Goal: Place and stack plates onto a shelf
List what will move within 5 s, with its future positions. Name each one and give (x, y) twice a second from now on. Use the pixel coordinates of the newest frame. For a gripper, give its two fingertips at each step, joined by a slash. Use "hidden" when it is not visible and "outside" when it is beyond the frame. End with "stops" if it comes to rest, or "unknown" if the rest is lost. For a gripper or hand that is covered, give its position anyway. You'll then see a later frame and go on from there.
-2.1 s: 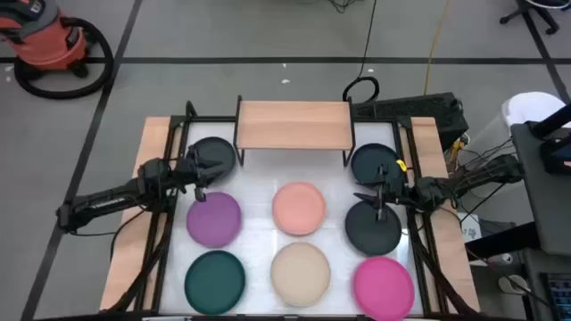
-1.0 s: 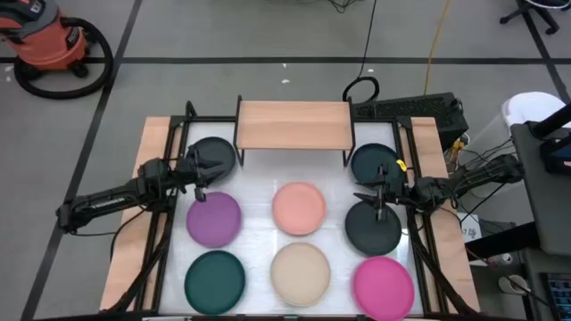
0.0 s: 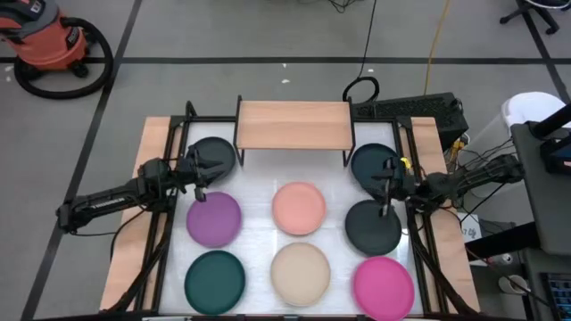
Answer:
dark teal plate: (376, 167) (376, 167) (376, 167) (376, 167) (376, 167) (376, 167) (376, 167) (376, 167) (376, 164) (376, 158) (381, 151)
robot's right gripper: (360, 187)/(361, 178) (383, 159)/(386, 150) (383, 148)/(389, 141) (371, 151)/(377, 145) (361, 146)/(369, 139) (354, 163)/(360, 158) (356, 178)/(362, 173) (352, 182)/(357, 177) (353, 179)/(356, 177) (355, 177)/(356, 177) (357, 175)/(357, 175)

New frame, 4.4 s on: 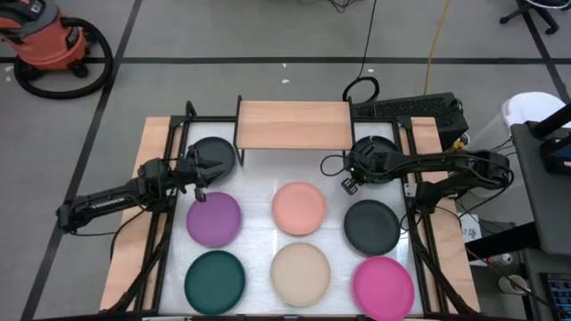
dark teal plate: (376, 160) (380, 153) (385, 146) (379, 109) (329, 101) (323, 112) (325, 119) stops
robot's right gripper: (355, 177)/(356, 177) (356, 176)/(356, 176) (365, 157)/(365, 157) (361, 122)/(361, 122) (309, 120)/(309, 120) (312, 135)/(312, 135) (314, 142)/(314, 141) (309, 143)/(310, 141) (304, 142)/(307, 137) (308, 147)/(311, 141) (309, 192)/(309, 186)

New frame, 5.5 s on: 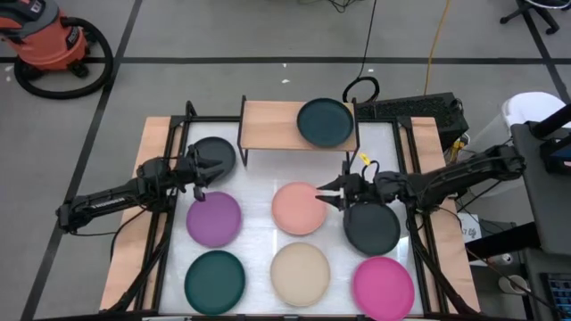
purple plate: (214, 219) (214, 219) (214, 219) (214, 219) (214, 219) (214, 219) (214, 219) (214, 219) (214, 219) (225, 218) (236, 216)
robot's left gripper: (223, 163)/(225, 171) (222, 161)/(222, 167) (213, 151)/(213, 157) (219, 154)/(222, 160) (231, 179)/(232, 187) (228, 195)/(229, 203) (229, 215)/(231, 223) (236, 223)/(238, 231) (237, 225)/(239, 233) (234, 221)/(236, 228) (237, 230)/(237, 230)

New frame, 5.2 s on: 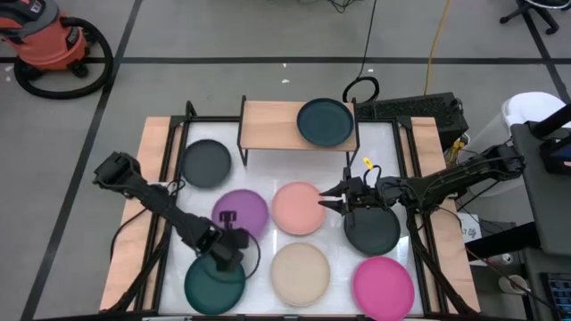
purple plate: (240, 216) (260, 200) (291, 152) (315, 122) (321, 122) stops
robot's left gripper: (240, 242)/(240, 242) (255, 234)/(255, 234) (294, 170)/(293, 170) (306, 147)/(306, 148) (315, 140)/(315, 142) (315, 130)/(313, 141) (287, 112)/(289, 129) (255, 152)/(256, 170) (248, 163)/(249, 179) (249, 163)/(250, 179) (253, 165)/(254, 182)
robot's right gripper: (318, 201)/(318, 195) (318, 201)/(318, 194) (325, 192)/(325, 185) (338, 184)/(338, 176) (343, 179)/(343, 171) (342, 180)/(342, 172) (338, 184)/(338, 176) (325, 182)/(326, 174) (310, 201)/(310, 194) (319, 220)/(318, 214) (322, 228)/(320, 219)

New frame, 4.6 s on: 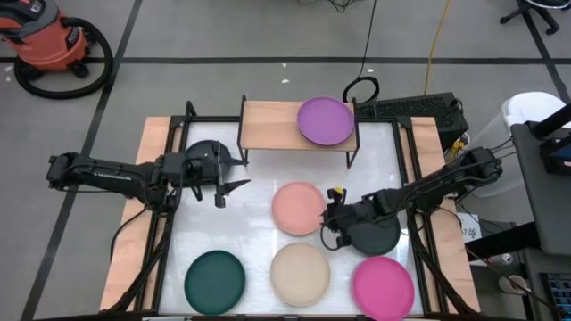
salmon pink plate: (299, 208) (299, 208) (300, 208) (300, 208) (300, 208) (298, 208) (297, 208) (298, 208) (299, 205) (301, 192) (311, 131)
robot's right gripper: (320, 223)/(319, 217) (322, 226)/(319, 217) (322, 224)/(320, 215) (321, 224)/(319, 215) (321, 224)/(319, 215) (318, 224)/(317, 215) (318, 224)/(317, 216) (321, 224)/(320, 215) (320, 222)/(319, 217) (311, 219)/(311, 218) (303, 159)/(303, 159)

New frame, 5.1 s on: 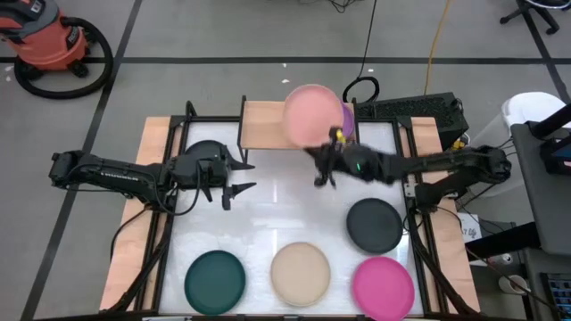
salmon pink plate: (313, 116) (321, 118) (325, 120) stops
dark gray plate: (206, 163) (206, 163) (206, 163) (206, 163) (205, 162) (204, 157) (229, 115) (278, 104) (317, 116) (326, 122) (327, 119)
robot's left gripper: (256, 168)/(257, 183) (256, 168)/(257, 184) (243, 164)/(248, 177) (227, 173)/(233, 185) (218, 165)/(226, 174) (218, 170)/(218, 170) (220, 126)/(220, 127) (284, 132)/(284, 132) (316, 135)/(316, 137) (320, 136)/(319, 148) (291, 110)/(296, 127)
robot's right gripper: (304, 146)/(304, 146) (312, 137)/(313, 137) (312, 141)/(315, 134) (310, 157)/(313, 149) (308, 175)/(309, 166) (308, 175)/(310, 167) (308, 175)/(310, 167) (316, 180)/(317, 171) (333, 211)/(333, 200) (335, 214)/(334, 203) (332, 208)/(332, 198)

